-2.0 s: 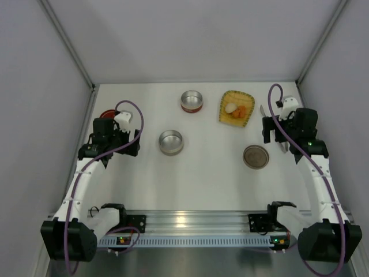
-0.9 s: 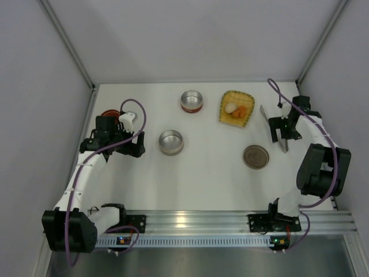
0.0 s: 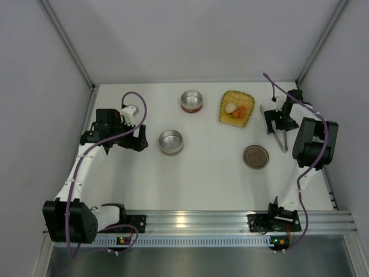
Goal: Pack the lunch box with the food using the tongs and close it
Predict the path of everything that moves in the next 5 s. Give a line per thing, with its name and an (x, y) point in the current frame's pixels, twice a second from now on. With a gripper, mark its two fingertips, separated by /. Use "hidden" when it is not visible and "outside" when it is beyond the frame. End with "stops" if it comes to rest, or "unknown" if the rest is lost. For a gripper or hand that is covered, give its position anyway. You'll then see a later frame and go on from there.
metal tongs: (279, 127) (277, 126) (278, 126) (278, 123) (269, 114) (260, 105) (246, 100) (244, 104) (245, 107) (246, 106) (246, 101)
pale round bun: (231, 108) (231, 108) (231, 108) (231, 108) (231, 108) (231, 108) (231, 108) (231, 108) (231, 108) (230, 105) (230, 97)
robot's right gripper: (268, 134)/(286, 131) (268, 132)/(284, 130) (272, 132)/(283, 131) (281, 124)/(290, 122) (281, 119)/(288, 118) (258, 110)/(265, 107) (243, 104)/(250, 100) (242, 110)/(249, 106) (243, 112)/(249, 108) (245, 112)/(248, 110) (245, 105)/(247, 104)

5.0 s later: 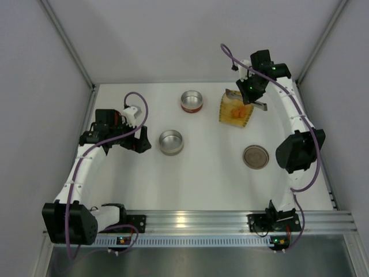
metal tongs: (246, 100) (232, 87) (217, 90) (213, 96) (210, 100) (208, 103) (209, 102) (216, 97) (245, 105) (250, 117) (250, 114)
pale round bun: (230, 97) (211, 81) (196, 84) (193, 91) (191, 96) (190, 100) stops
robot's left gripper: (135, 139)/(151, 146) (132, 136)/(148, 141) (131, 134)/(145, 135) (131, 134)/(146, 135) (132, 135)/(146, 136) (132, 135)/(146, 136) (132, 135)/(146, 136) (131, 134)/(145, 136) (129, 135)/(144, 137) stops
robot's right gripper: (244, 104)/(247, 102) (228, 90)/(231, 88) (215, 94)/(217, 93) (211, 100)/(213, 98) (208, 104)/(210, 103) (207, 108)/(210, 106) (207, 109)/(211, 106) (211, 101)/(215, 98) (244, 111)/(250, 108) (248, 123)/(256, 118) (248, 117)/(257, 113)

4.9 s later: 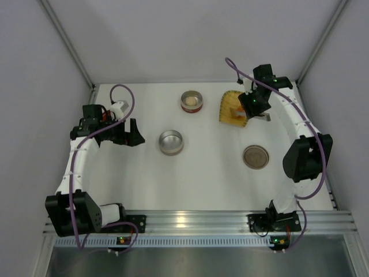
metal tongs: (250, 114) (248, 115) (248, 116) (248, 113) (245, 110) (223, 118) (211, 125) (203, 131) (194, 137) (193, 136) (216, 115)
orange fried food piece: (236, 113) (236, 113) (236, 113) (235, 111) (229, 107) (199, 117) (186, 125) (179, 134) (171, 142) (168, 146) (168, 146)
robot's left gripper: (130, 137)/(144, 140) (130, 137)/(144, 140) (130, 138)/(145, 140) (130, 138)/(145, 140) (130, 138)/(145, 140) (126, 135)/(139, 136) (124, 136)/(137, 135) stops
robot's right gripper: (248, 118)/(257, 114) (246, 119)/(254, 115) (248, 119)/(253, 116) (247, 117)/(252, 114) (245, 113)/(249, 111) (224, 120)/(228, 117) (199, 137)/(202, 132) (195, 139)/(197, 134) (191, 143)/(193, 139) (189, 146)/(194, 138) (203, 125)/(208, 120)

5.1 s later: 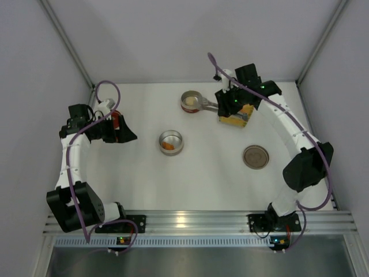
metal tongs: (222, 109) (248, 111) (252, 115) (252, 116) (248, 113) (226, 120) (202, 133) (195, 134) (194, 135) (220, 123) (263, 105)
orange fried food piece: (242, 111) (242, 111) (241, 111) (239, 111) (233, 106) (205, 114) (179, 132) (173, 135) (172, 138) (172, 141) (172, 141)
robot's right gripper: (218, 115)/(224, 111) (248, 114)/(255, 112) (251, 118)/(259, 116) (250, 120)/(256, 118) (248, 118)/(253, 117) (215, 128)/(219, 124) (201, 140)/(204, 136) (194, 140)/(197, 136) (194, 141)/(198, 136) (197, 133)/(200, 130) (265, 109)/(268, 108)

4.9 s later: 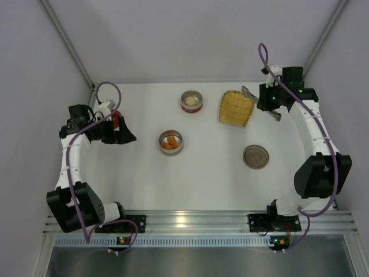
metal tongs: (261, 104) (276, 114) (272, 123) (270, 127) stops
brown round lid: (255, 157) (255, 157) (255, 157) (255, 157) (255, 157) (255, 157) (255, 157) (256, 158) (255, 159) (228, 133) (216, 141)
robot's left gripper: (122, 138)/(136, 138) (123, 137)/(136, 137) (121, 138)/(135, 138) (121, 138)/(135, 139) (121, 140)/(135, 141) (122, 143)/(136, 144) (123, 144)/(136, 146) (123, 144)/(136, 146) (123, 144)/(137, 145) (129, 141)/(140, 146) (146, 141)/(150, 155)
robot's right gripper: (257, 106)/(261, 105) (273, 117)/(278, 117) (268, 128)/(276, 127) (262, 134)/(279, 132) (265, 126)/(279, 118) (253, 170)/(255, 160) (251, 170)/(253, 160) (251, 171)/(253, 163) (250, 169)/(252, 165) (223, 140)/(224, 137) (215, 147)/(215, 144)

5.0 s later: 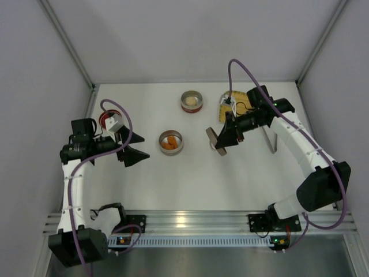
brown round lid: (216, 141) (208, 135) (202, 129) (204, 125) (202, 124) (202, 124) (201, 126) stops
robot's left gripper: (144, 139)/(149, 154) (165, 148)/(163, 159) (170, 115)/(167, 127) (156, 100)/(161, 101) (188, 121)/(187, 126) (196, 126)/(194, 126) (201, 130)/(197, 133) (201, 129)/(197, 132) (200, 130)/(197, 134) (198, 132)/(197, 132) (193, 129)/(193, 130)
robot's right gripper: (215, 147)/(215, 144) (207, 146)/(207, 142) (204, 141)/(204, 136) (206, 138)/(206, 133) (204, 137)/(204, 131) (202, 138)/(203, 133) (202, 139)/(202, 134) (201, 141)/(201, 136) (200, 142)/(200, 137) (200, 142)/(200, 136) (206, 142)/(213, 119)

